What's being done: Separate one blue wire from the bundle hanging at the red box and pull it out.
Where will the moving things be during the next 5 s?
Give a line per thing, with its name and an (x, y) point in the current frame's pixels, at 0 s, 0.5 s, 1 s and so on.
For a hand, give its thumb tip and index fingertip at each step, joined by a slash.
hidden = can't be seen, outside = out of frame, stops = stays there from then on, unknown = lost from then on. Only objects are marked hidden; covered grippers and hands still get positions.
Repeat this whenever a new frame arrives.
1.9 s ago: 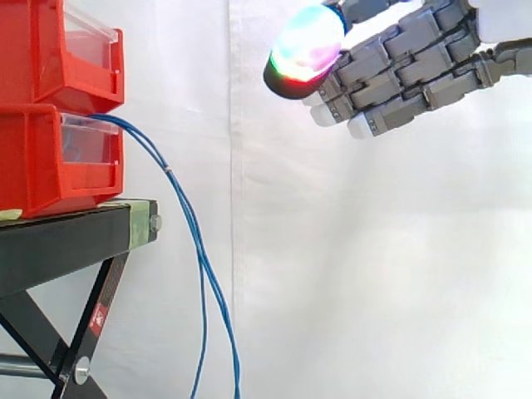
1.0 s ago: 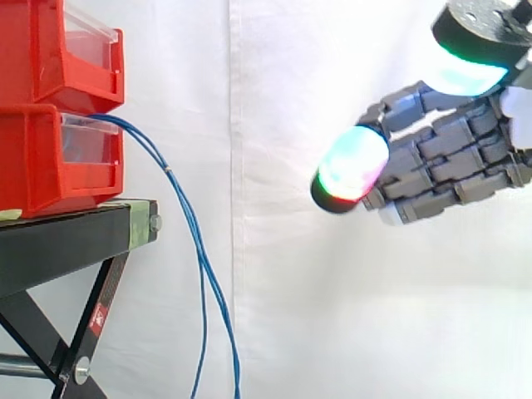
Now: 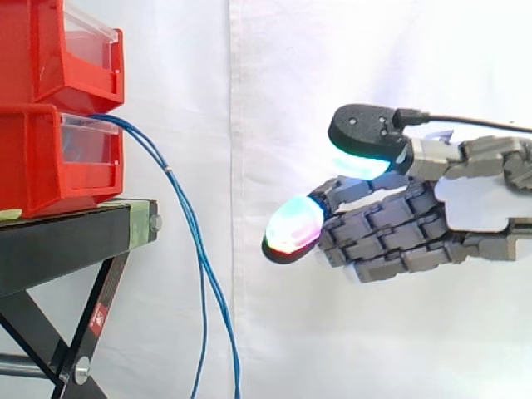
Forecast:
blue wire bundle: (194, 233) (194, 233) (191, 233) (172, 235) (177, 235) (199, 235) (194, 235) (191, 235) stops
five-fingered robot hand: (332, 155)/(274, 244) (299, 171)/(248, 247) (251, 215)/(216, 269) (191, 275)/(164, 324) (155, 282)/(130, 335) (157, 220)/(128, 282) (165, 168)/(137, 234) (169, 140)/(145, 206) (168, 146)/(149, 206) (168, 152)/(153, 207) (163, 153)/(148, 207)

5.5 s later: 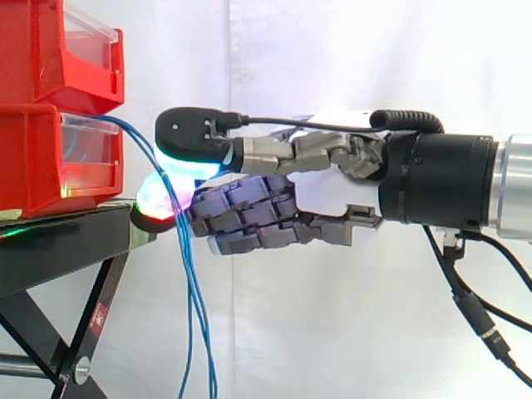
blue wire bundle: (184, 236) (182, 236) (186, 236) (190, 235) (191, 235) (189, 236) (189, 236) (192, 235) (192, 235) (192, 235) (203, 232)
five-fingered robot hand: (158, 155)/(143, 208) (153, 160)/(135, 218) (155, 153)/(131, 212) (156, 147)/(128, 206) (161, 145)/(131, 203) (162, 148)/(134, 204) (161, 153)/(134, 205) (161, 160)/(136, 204) (161, 162)/(136, 204) (162, 167)/(137, 206) (165, 160)/(143, 197)

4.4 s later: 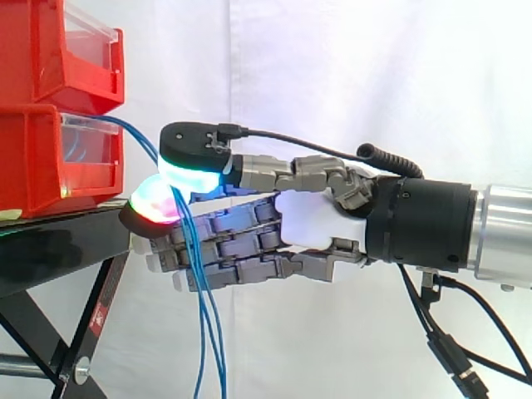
blue wire bundle: (190, 235) (201, 232) (213, 229) (219, 228) (225, 228) (229, 231) (236, 233) (244, 233) (240, 233) (237, 234) (254, 232)
five-fingered robot hand: (161, 168)/(136, 208) (164, 161)/(142, 199) (168, 153)/(148, 190) (170, 148)/(150, 185) (173, 146)/(153, 183) (179, 156)/(160, 191) (185, 166)/(167, 202) (187, 169)/(169, 206) stops

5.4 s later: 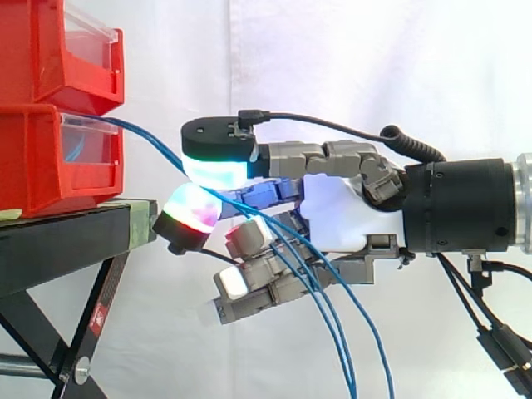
blue wire bundle: (274, 230) (269, 230) (263, 230) (260, 231) (258, 232) (248, 233) (251, 232) (253, 232) (266, 231) (280, 229) (298, 214)
five-fingered robot hand: (186, 169)/(170, 207) (186, 167)/(170, 206) (186, 165)/(170, 204) (186, 165)/(171, 205) (187, 167)/(173, 208) (187, 165)/(172, 205) (187, 165)/(172, 205) (187, 165)/(172, 205) (186, 165)/(172, 205) (186, 165)/(172, 205) (190, 146)/(176, 186)

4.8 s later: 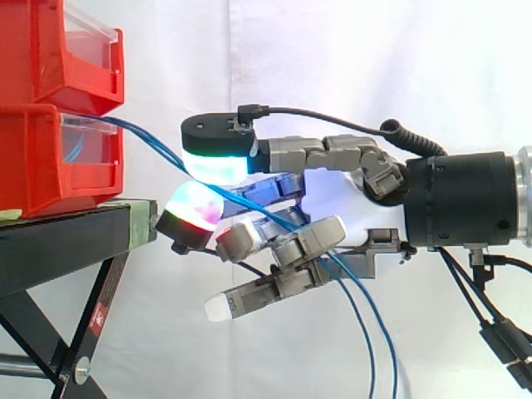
blue wire bundle: (291, 226) (308, 195) (330, 199) (329, 197) (332, 197) (314, 195) (318, 160) (322, 160) (321, 162) (320, 163) (314, 165)
five-fingered robot hand: (186, 165)/(172, 205) (194, 118)/(182, 158) (213, 137)/(212, 175) (209, 120)/(217, 161) (209, 111)/(223, 154) (204, 102)/(218, 148) (215, 43)/(230, 85) (227, 45)/(241, 85) (227, 47)/(240, 86) (228, 48)/(238, 88) (226, 45)/(235, 86)

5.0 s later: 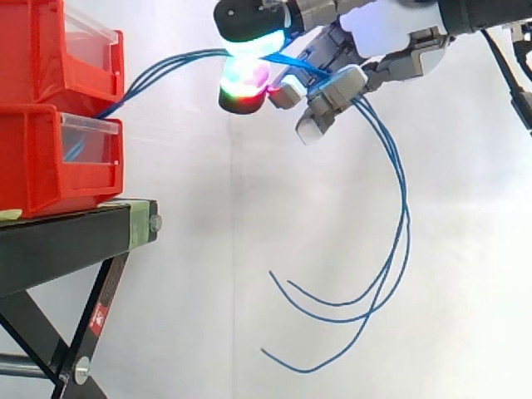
blue wire bundle: (314, 165) (322, 168) (324, 170) (324, 170) (323, 169) (321, 167) (321, 169) (318, 171) (323, 169) (326, 170) (329, 172)
five-fingered robot hand: (226, 45)/(235, 86) (228, 44)/(240, 89) (228, 37)/(240, 91) (227, 32)/(241, 90) (226, 39)/(243, 87) (228, 43)/(243, 88) (228, 43)/(241, 88) (234, 64)/(240, 88) (230, 44)/(241, 87) (225, 37)/(243, 87) (226, 42)/(244, 89)

